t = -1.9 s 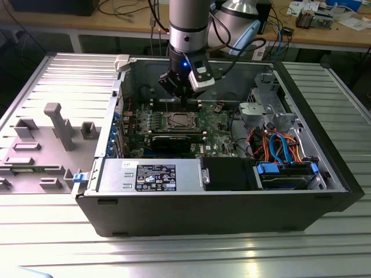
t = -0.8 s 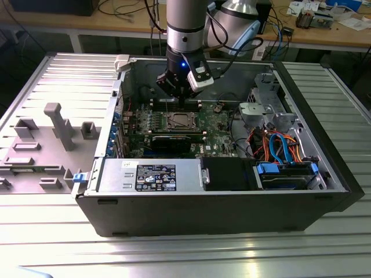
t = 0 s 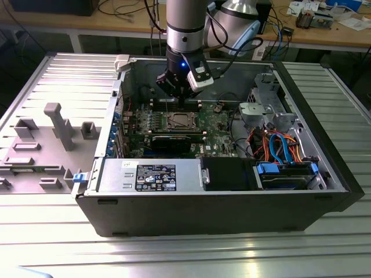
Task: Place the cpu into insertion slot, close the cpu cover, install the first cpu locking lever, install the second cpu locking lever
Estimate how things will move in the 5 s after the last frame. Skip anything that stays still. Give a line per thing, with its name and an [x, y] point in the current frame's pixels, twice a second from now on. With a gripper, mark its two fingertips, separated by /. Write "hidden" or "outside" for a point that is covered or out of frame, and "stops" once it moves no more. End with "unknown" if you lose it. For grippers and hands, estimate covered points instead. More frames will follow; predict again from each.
gripper: [181, 107]/[181, 107] [181, 107]/[181, 107] [179, 107]/[179, 107] [173, 107]/[173, 107] [167, 107]/[167, 107] [163, 107]/[163, 107] [162, 106]/[162, 106] [162, 103]/[162, 103] [162, 100]/[162, 100] stops

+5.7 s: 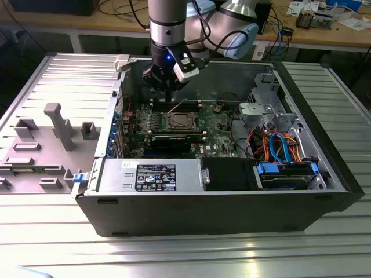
gripper: [169, 100]/[169, 100] [170, 102]/[169, 102] [170, 102]/[170, 102] [170, 102]/[170, 102] [170, 102]/[170, 102] [170, 102]/[170, 102] [170, 102]/[170, 102] [171, 103]/[171, 103] [173, 105]/[173, 105] stops

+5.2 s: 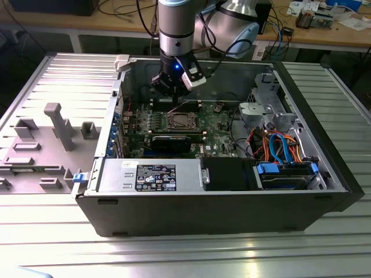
gripper: [175, 105]/[175, 105] [176, 105]/[176, 105] [177, 105]/[177, 105] [178, 105]/[178, 105] [180, 105]/[180, 105] [182, 105]/[182, 105] [184, 106]/[184, 106] [185, 106]/[185, 106] [186, 107]/[186, 107] stops

